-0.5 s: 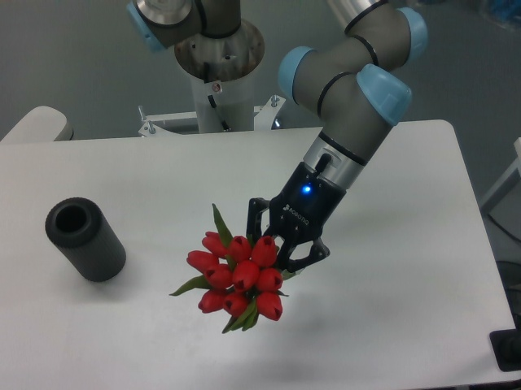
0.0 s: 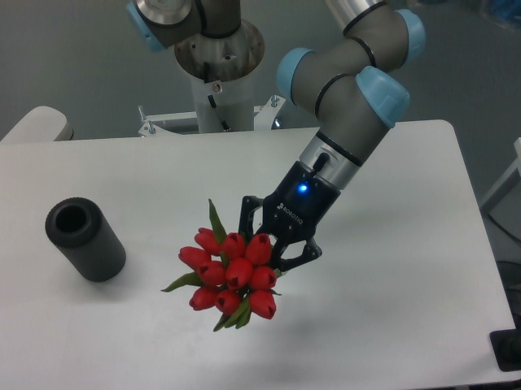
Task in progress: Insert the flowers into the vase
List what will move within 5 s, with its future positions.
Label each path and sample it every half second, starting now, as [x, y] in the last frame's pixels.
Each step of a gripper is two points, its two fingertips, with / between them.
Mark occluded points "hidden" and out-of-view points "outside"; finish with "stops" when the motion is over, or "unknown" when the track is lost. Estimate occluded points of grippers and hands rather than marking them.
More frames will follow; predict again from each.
red tulip bouquet: [235, 272] [187, 246] [139, 220] [90, 188] [42, 137] [31, 129] [32, 135] [35, 144] [43, 165] [52, 186] [48, 196]
gripper: [254, 282]/[239, 268] [230, 280]/[215, 265] [178, 264]/[165, 249] [99, 211]/[89, 193] [37, 161]/[31, 144] [16, 158]/[12, 141] [23, 166]/[19, 150] [30, 170]/[26, 154] [51, 197]/[46, 182] [59, 207]/[55, 192] [67, 220]/[61, 197]

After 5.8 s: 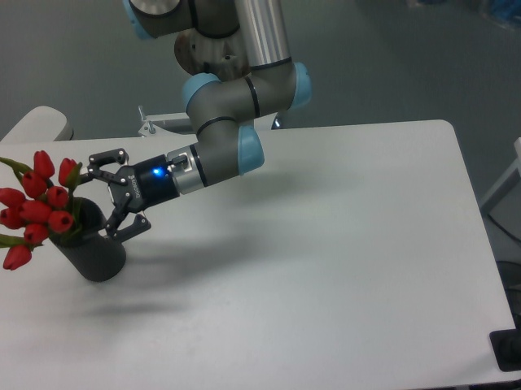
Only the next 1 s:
gripper: [83, 234]/[69, 186] [125, 236]/[106, 193] [246, 242]/[213, 210]

